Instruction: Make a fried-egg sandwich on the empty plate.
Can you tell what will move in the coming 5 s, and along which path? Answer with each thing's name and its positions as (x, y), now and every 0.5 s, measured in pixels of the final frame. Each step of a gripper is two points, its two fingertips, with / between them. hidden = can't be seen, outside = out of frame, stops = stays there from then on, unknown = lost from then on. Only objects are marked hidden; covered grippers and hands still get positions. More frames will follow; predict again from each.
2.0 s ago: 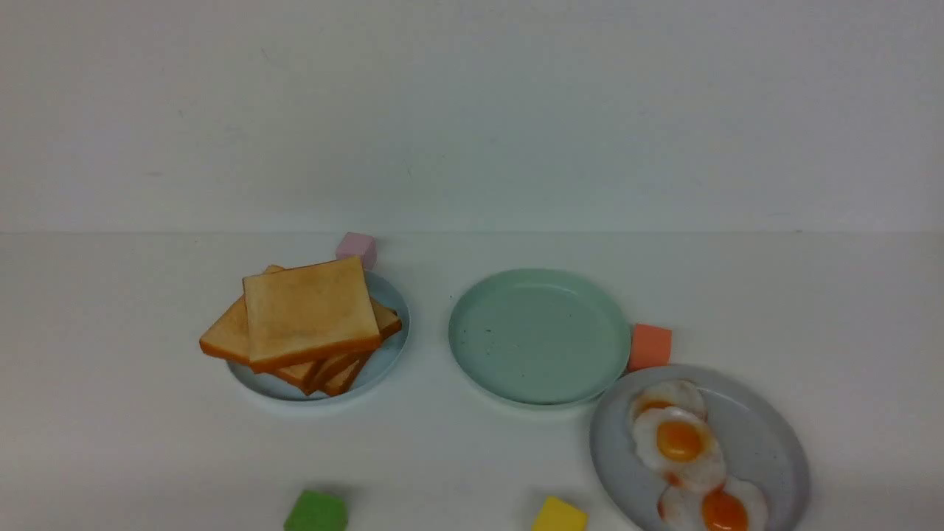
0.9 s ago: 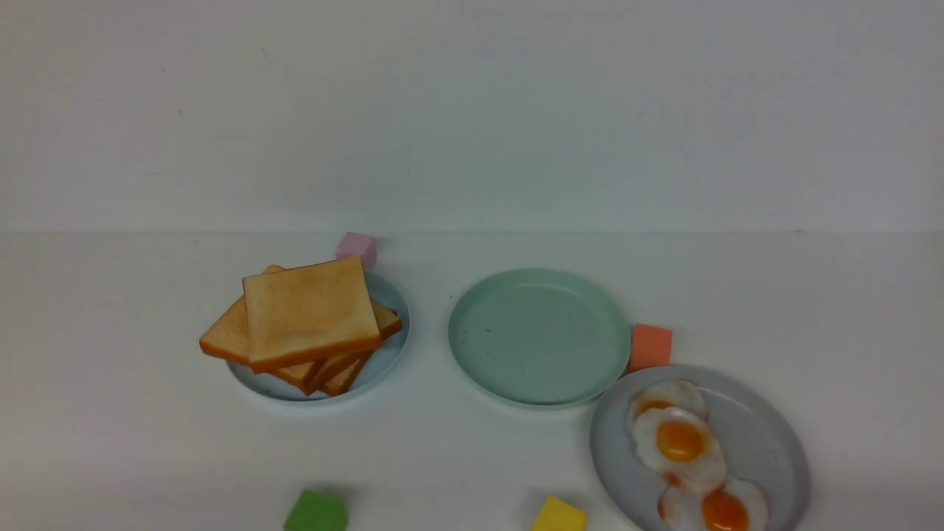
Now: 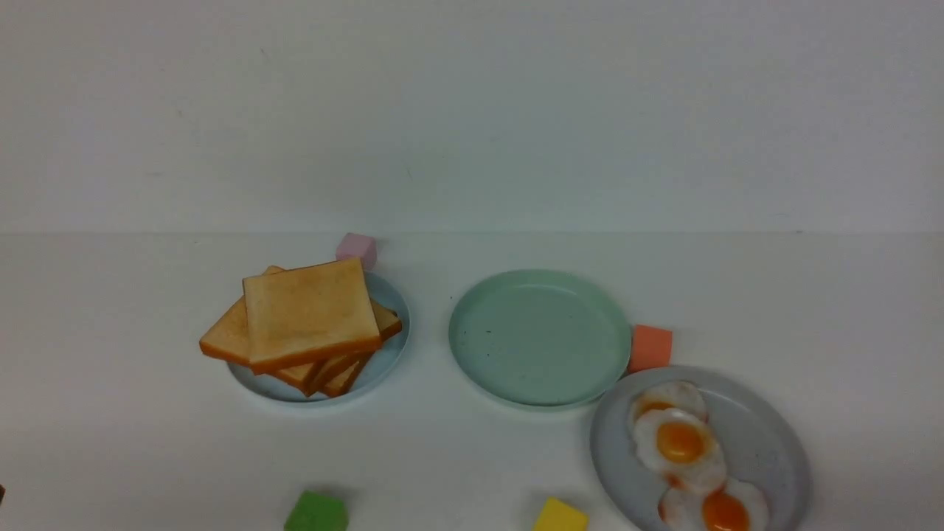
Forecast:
toast slice: (310, 314) (310, 314) (310, 314) (310, 314) (310, 314) (312, 312) (315, 306) (324, 305) (461, 297) (545, 301) (541, 328)
robot's left gripper: outside outside outside (119, 396)/(150, 373) (211, 317)/(244, 297) (232, 333)/(269, 313) (265, 341)/(286, 326) (245, 312)/(256, 307) (386, 249)/(394, 245) (500, 307)/(507, 303) (493, 339)/(508, 332)
robot's right gripper: outside outside outside (836, 334)/(871, 336) (756, 404)/(789, 397) (756, 406)/(789, 399) (756, 407)/(789, 400) (759, 423)/(791, 416) (772, 428)/(806, 421) (850, 426)/(890, 423) (839, 423)/(887, 421)

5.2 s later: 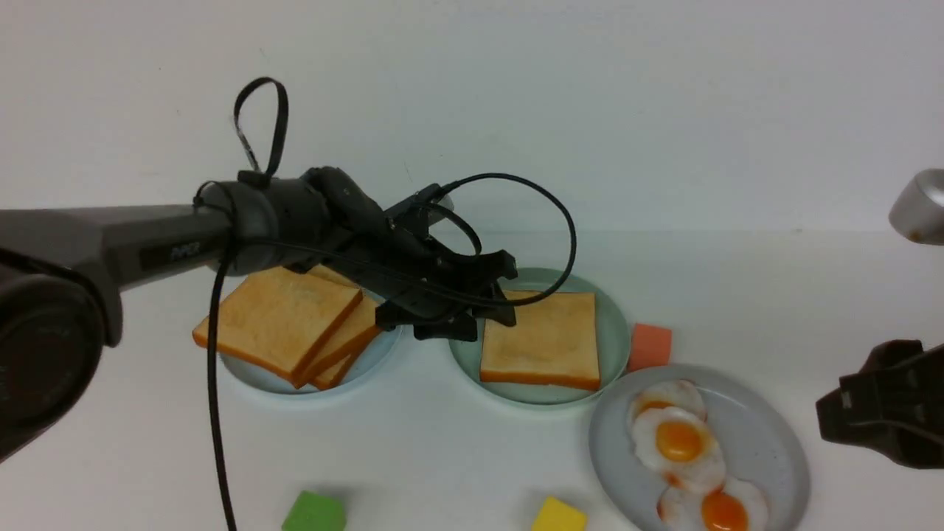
fried egg: (679, 448) (679, 448) (679, 448) (676, 448) (674, 448) (669, 450) (661, 454) (617, 370) (569, 312) (543, 312) (543, 322)
robot's left gripper: (481, 332)/(515, 317) (414, 251)/(459, 248) (513, 389)/(513, 389) (506, 403)/(506, 403) (503, 411)/(503, 411) (502, 414)/(502, 414) (500, 414)/(500, 414) (475, 410)/(475, 410) (422, 332)/(422, 332) stops
robot's right gripper: (824, 419)/(886, 417) (722, 423)/(781, 412) (724, 355)/(761, 355) (713, 433)/(744, 433) (693, 439)/(722, 441) (683, 451)/(700, 454) (688, 455)/(694, 456) (659, 350)/(664, 352) (570, 267)/(576, 270) (563, 308)/(570, 311) (561, 270)/(597, 280)

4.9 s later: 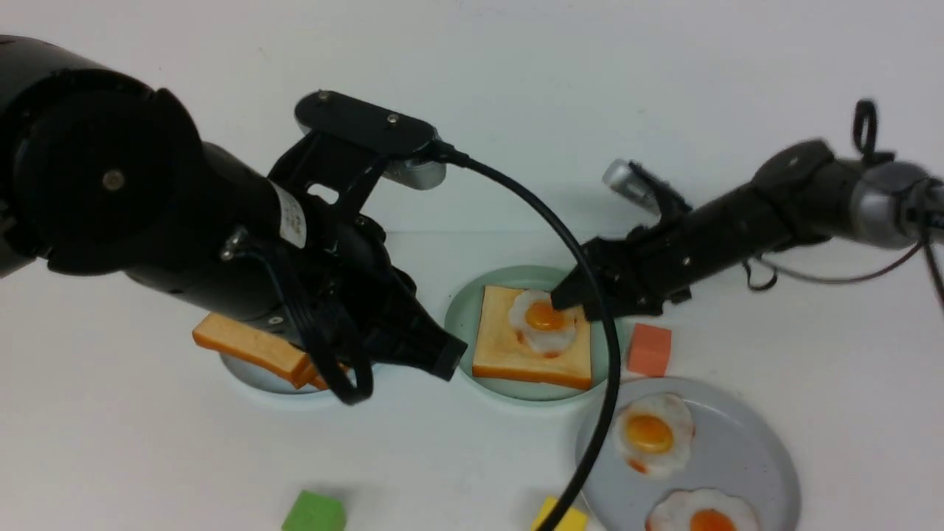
toast slice: (279, 320) (279, 320) (279, 320) (279, 320) (279, 320) (273, 312) (265, 301) (356, 267) (498, 246) (548, 275) (539, 309)
robot's left gripper: (414, 339)/(414, 339) (452, 372)/(452, 372) (197, 281)/(199, 279) (169, 323)/(209, 292) (204, 306)/(245, 287) (225, 326)/(249, 313) (208, 290)/(227, 282) (259, 245)/(273, 235) (467, 248)/(480, 235) (497, 281)/(509, 268) (491, 329)/(503, 316)
robot's right gripper: (556, 303)/(585, 313) (712, 120)/(761, 114) (626, 300)/(626, 299) (580, 380)/(581, 378) (584, 391)/(585, 386) (590, 384)/(593, 377) (589, 386)/(593, 375) (609, 391)/(616, 378) (728, 327)/(742, 318) (736, 328)/(753, 317) (734, 328)/(754, 316)

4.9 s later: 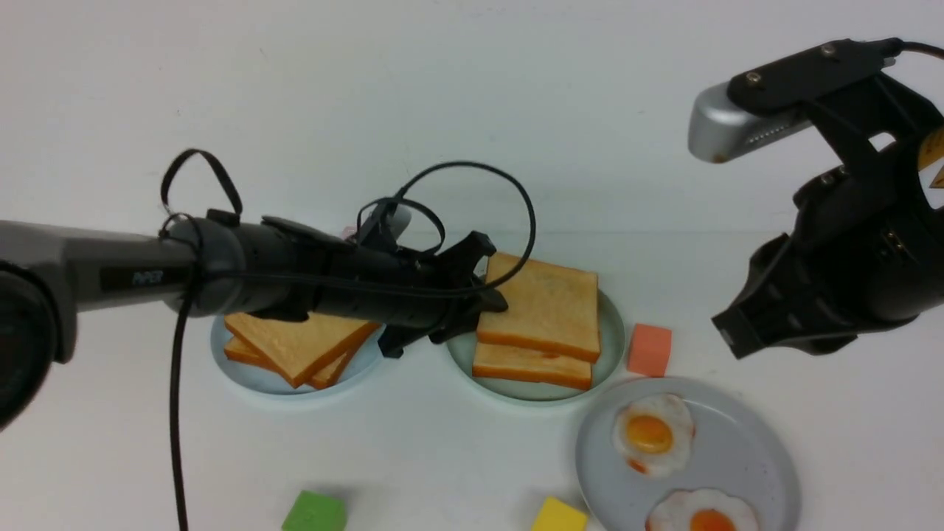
robot's left gripper: (491, 316)/(504, 303) (488, 338)/(505, 319) (444, 302)/(482, 266) (332, 215)/(369, 205) (165, 192)/(165, 192) outside outside outside outside outside outside
robot's right gripper: (734, 327)/(753, 316) (731, 331)/(754, 318) (728, 329)/(752, 315) (816, 235)/(845, 222) outside outside stops

